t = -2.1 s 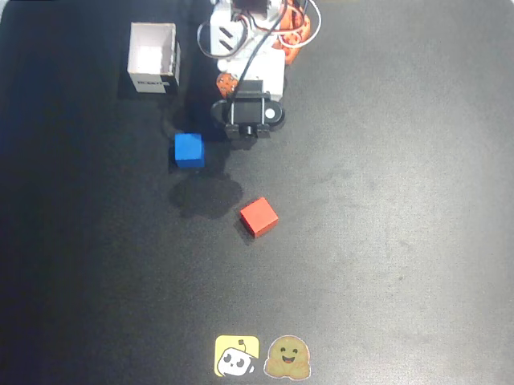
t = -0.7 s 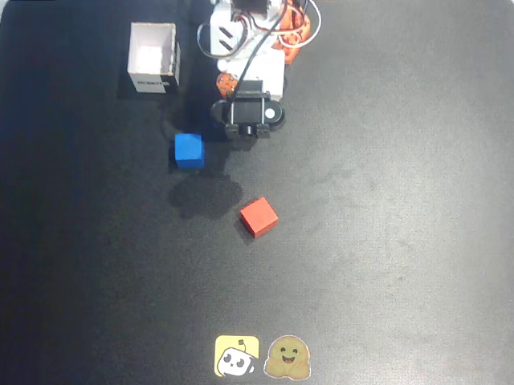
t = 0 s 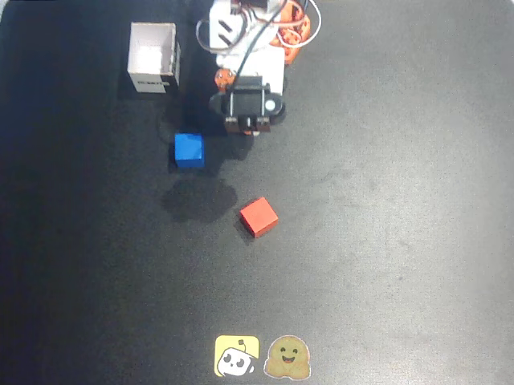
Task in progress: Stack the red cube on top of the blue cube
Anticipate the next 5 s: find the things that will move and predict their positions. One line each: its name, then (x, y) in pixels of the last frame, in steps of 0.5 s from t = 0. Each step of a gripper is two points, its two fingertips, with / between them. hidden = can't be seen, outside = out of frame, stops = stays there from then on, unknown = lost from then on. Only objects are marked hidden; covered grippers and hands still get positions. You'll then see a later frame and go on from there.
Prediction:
red cube: (259, 217) (259, 217) hidden hidden (259, 217) (259, 217) (259, 217) (259, 217) (260, 214) (262, 210) (264, 206)
gripper: (252, 131)/(252, 131) (257, 148)/(257, 148) (259, 192)/(259, 192) (257, 213)/(257, 213) (257, 215)/(257, 215) (257, 226)/(257, 226) (260, 216)/(260, 216) (273, 211)/(259, 217) (276, 209)/(249, 219) (277, 208)/(253, 217) (280, 210)/(264, 215)

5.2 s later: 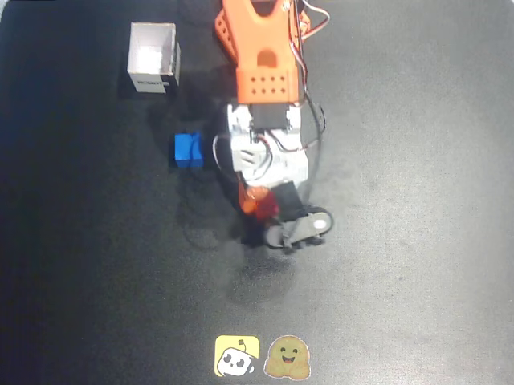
red cube: (265, 205) (228, 170) (200, 143) (188, 135) (184, 136) (183, 133) (182, 133) (178, 140) (176, 146) (177, 147) (180, 144)
gripper: (279, 203)/(263, 207) (250, 178)/(233, 176) (212, 140)/(196, 136) (204, 135)/(188, 130) (203, 138)/(187, 132) (202, 135)/(186, 129) (201, 137)/(185, 131) (198, 140)/(182, 134) (192, 149)/(176, 143) (195, 151)/(180, 145) (201, 141)/(185, 136)

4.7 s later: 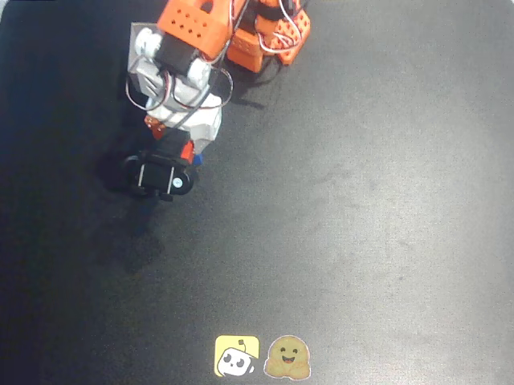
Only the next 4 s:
red cube: (177, 147) (181, 142) (183, 138) (186, 132) stops
gripper: (198, 146)/(182, 140) (202, 140)/(186, 134) (204, 137)/(185, 130) (205, 141)/(174, 131) (195, 174)/(173, 170) (257, 150)/(257, 150) (257, 150)/(257, 150) (259, 128)/(259, 128) (259, 128)/(259, 128)

